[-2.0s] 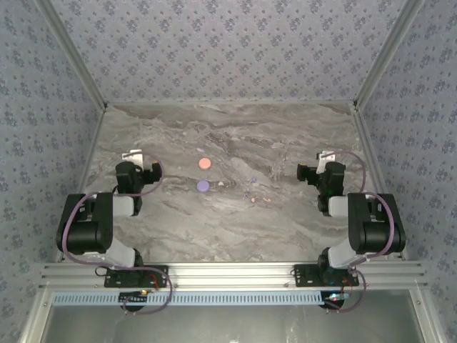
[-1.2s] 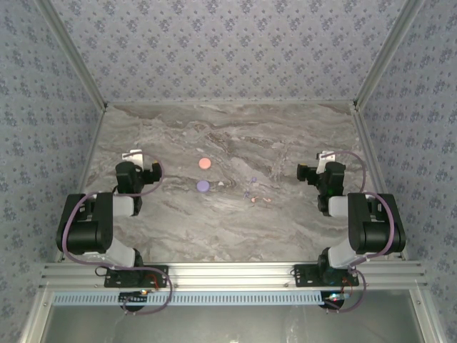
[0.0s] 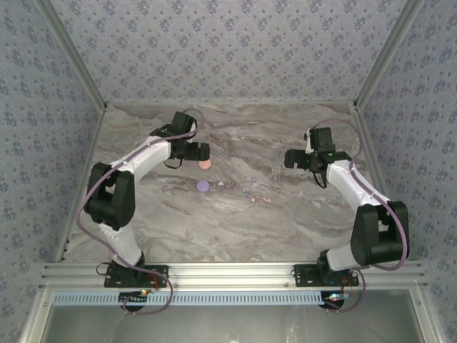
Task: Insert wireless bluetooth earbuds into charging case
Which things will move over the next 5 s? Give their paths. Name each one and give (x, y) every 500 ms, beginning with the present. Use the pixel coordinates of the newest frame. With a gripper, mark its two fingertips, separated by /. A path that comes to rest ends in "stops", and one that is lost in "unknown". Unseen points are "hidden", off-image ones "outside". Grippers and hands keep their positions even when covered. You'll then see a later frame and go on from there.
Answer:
pink round charging case: (205, 164) (205, 164) (205, 164) (212, 163) (223, 163) (233, 164) stops
robot's left gripper: (182, 152)/(205, 153) (196, 159)/(214, 161) (199, 162)/(214, 163) (204, 161)/(214, 162) (223, 159)/(232, 161) (229, 160)/(243, 165) (213, 152)/(227, 152) (218, 166)/(227, 163) (224, 168)/(232, 164) (228, 167)/(235, 163) (231, 165)/(238, 161)
robot's right gripper: (290, 160)/(315, 162) (289, 164)/(313, 167) (289, 165)/(313, 168) (288, 167)/(313, 169) (288, 167)/(312, 170) (281, 171)/(304, 174) (257, 161)/(274, 162) (243, 160)/(249, 161) (239, 160)/(244, 161) stops

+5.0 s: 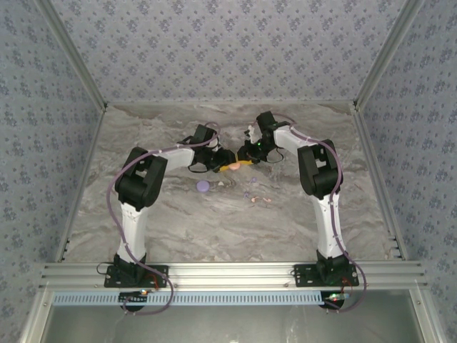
pink round charging case: (234, 164) (235, 164) (235, 164) (235, 164) (236, 164) (232, 148) (230, 133) (233, 132) (236, 134) (236, 133) (236, 130)
robot's left gripper: (231, 165)/(238, 161) (233, 165)/(238, 161) (234, 164)/(238, 160) (235, 162)/(239, 158) (236, 163)/(238, 161) (229, 141)/(231, 140) (231, 128)/(232, 128) (234, 129)/(235, 130) (236, 131)/(237, 132) stops
robot's right gripper: (238, 161)/(241, 162) (238, 161)/(241, 162) (239, 161)/(242, 162) (239, 161)/(242, 163) (240, 162)/(244, 165) (256, 142)/(262, 145) (248, 134)/(253, 134) (242, 134)/(245, 133) (239, 135)/(240, 134) (239, 134)/(240, 133) (244, 124)/(245, 123)

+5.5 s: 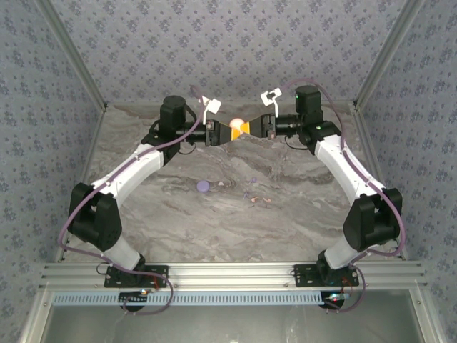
pink round charging case: (237, 127) (238, 129) (239, 131) (239, 132) (239, 133) (237, 136) (237, 140) (239, 144) stops
robot's left gripper: (238, 131)/(239, 132) (239, 133)/(240, 134) (240, 136)/(241, 137) (240, 136)/(241, 138) (241, 138)/(241, 138) (239, 135)/(241, 137) (238, 141)/(240, 144) (242, 146)/(243, 149) (243, 147)/(244, 151) stops
robot's right gripper: (242, 128)/(243, 127) (241, 132)/(243, 130) (241, 133)/(243, 131) (242, 133)/(243, 133) (242, 135)/(243, 134) (243, 139)/(249, 135) (245, 144)/(253, 139) (244, 147)/(251, 142) (244, 147)/(250, 143) (246, 143)/(253, 139) (253, 137)/(263, 134)

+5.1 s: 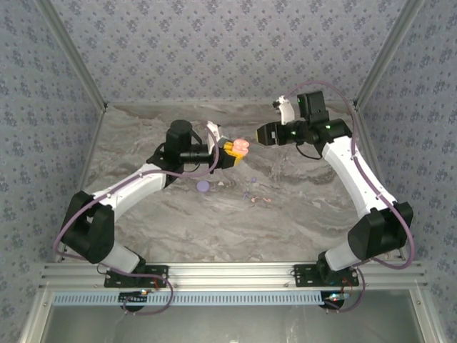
robot's right gripper: (257, 135)/(268, 133) (268, 169)/(279, 169) (260, 199)/(265, 199) (261, 206)/(264, 206) (265, 207)/(269, 206) (271, 198)/(274, 197) (270, 195)/(275, 194) (266, 193)/(277, 192) (264, 192)/(274, 193) stops

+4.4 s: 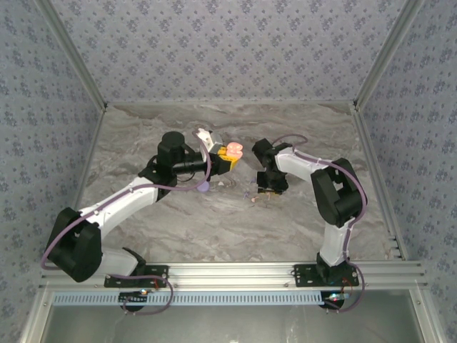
pink round charging case: (234, 151) (234, 151) (234, 151) (234, 150) (233, 148) (232, 146) (237, 148) (243, 152) (243, 150) (243, 147) (243, 146)
pink wireless earbud: (268, 195) (269, 195) (269, 194) (267, 189) (267, 179) (270, 167) (267, 155) (258, 149) (252, 149) (248, 148) (247, 148)
robot's left gripper: (236, 154)/(237, 158) (236, 154)/(237, 158) (236, 154)/(237, 158) (235, 153)/(237, 158) (234, 150)/(237, 154) (233, 148)/(236, 152) (240, 152)/(243, 156) (245, 154)/(247, 157) (246, 152)/(248, 155) (246, 149)/(249, 152) (247, 147)/(250, 150)
robot's right gripper: (264, 193)/(272, 194) (264, 193)/(271, 194) (266, 194)/(271, 194) (263, 190)/(268, 190) (262, 174)/(267, 174) (265, 159)/(269, 159) (261, 141)/(266, 141) (251, 134)/(257, 133) (246, 133)/(251, 132) (244, 134)/(249, 133) (243, 135)/(248, 134)

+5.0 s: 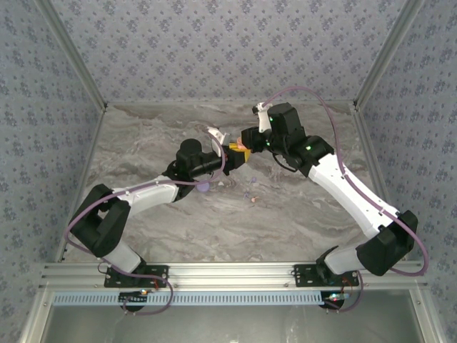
pink round charging case: (243, 146) (243, 145) (243, 145) (243, 145) (243, 146) (244, 147) (244, 149) (242, 148) (236, 147) (230, 145) (226, 144)
pink wireless earbud: (247, 148) (246, 148) hidden hidden hidden hidden hidden hidden hidden hidden (229, 144)
robot's left gripper: (247, 147)/(250, 150) (247, 147)/(250, 149) (247, 146)/(250, 149) (247, 146)/(249, 148) (247, 146)/(249, 149) (248, 150)/(251, 152) (248, 151)/(251, 154) (245, 150)/(248, 152) (239, 149)/(242, 152) (231, 146)/(234, 149) (226, 148)/(229, 151)
robot's right gripper: (243, 135)/(248, 134) (243, 135)/(248, 134) (242, 138)/(247, 137) (242, 139)/(248, 138) (242, 141)/(251, 139) (246, 143)/(256, 141) (246, 146)/(257, 143) (245, 143)/(259, 141) (265, 145)/(281, 144) (265, 177)/(277, 176) (256, 196)/(261, 195)

